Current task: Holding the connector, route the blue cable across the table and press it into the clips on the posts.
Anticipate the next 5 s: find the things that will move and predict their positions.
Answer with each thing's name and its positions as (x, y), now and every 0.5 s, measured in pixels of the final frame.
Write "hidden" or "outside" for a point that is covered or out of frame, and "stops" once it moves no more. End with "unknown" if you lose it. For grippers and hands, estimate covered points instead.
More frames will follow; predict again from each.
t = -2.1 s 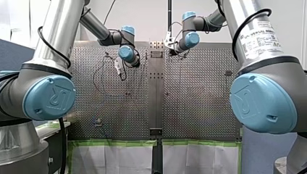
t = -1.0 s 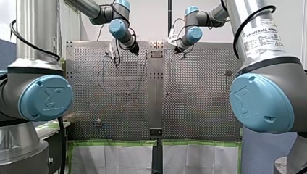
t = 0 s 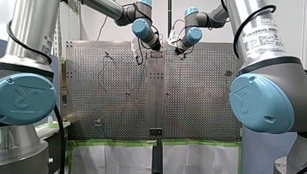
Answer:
robot's left gripper: (158, 46) (158, 48) (159, 50) (160, 50) (160, 55) (160, 58) (158, 57) (157, 60) (158, 63) (157, 70) (157, 79)
robot's right gripper: (177, 51) (177, 52) (177, 52) (177, 52) (177, 52) (177, 52) (177, 52) (176, 53) (176, 61) (178, 69) (179, 78)

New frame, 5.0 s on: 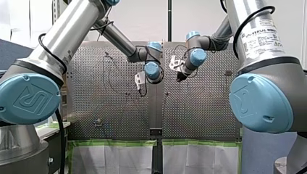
blue cable with connector: (127, 84) (129, 85) (130, 85) (131, 85) (132, 85) stops
robot's left gripper: (157, 79) (158, 96) (157, 103) (160, 99) (159, 99) (158, 95) (157, 96) (157, 95) (159, 98) (160, 96) (161, 90)
robot's right gripper: (179, 78) (179, 89) (181, 94) (183, 93) (183, 94) (186, 93) (189, 91) (190, 89) (190, 90) (188, 91) (187, 91)

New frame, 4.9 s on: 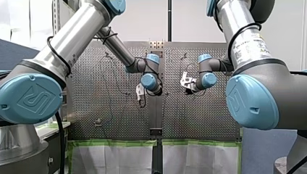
robot's left gripper: (160, 90) (167, 88) (177, 98) (180, 105) (182, 100) (182, 89) (180, 86) (179, 91) (181, 94) (180, 93) (181, 87)
robot's right gripper: (187, 91) (189, 91) (194, 87) (196, 89) (196, 89) (196, 89) (197, 89) (197, 89) (197, 88) (197, 88) (196, 81)

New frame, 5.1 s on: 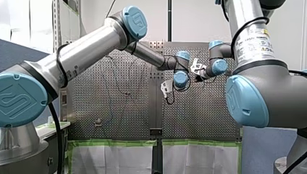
robot's left gripper: (181, 85) (180, 72) (181, 65) (181, 60) (176, 58) (174, 59) (176, 62) (177, 65) (181, 58) (184, 54) (178, 45)
robot's right gripper: (197, 79) (200, 67) (201, 55) (200, 51) (199, 52) (201, 55) (202, 56) (202, 56) (201, 56) stops

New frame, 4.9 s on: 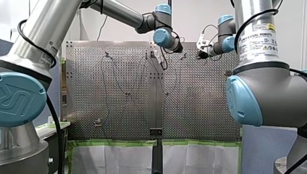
robot's left gripper: (180, 47) (173, 39) (167, 32) (167, 50) (166, 73) (162, 95) (156, 114) (148, 134) (147, 137) stops

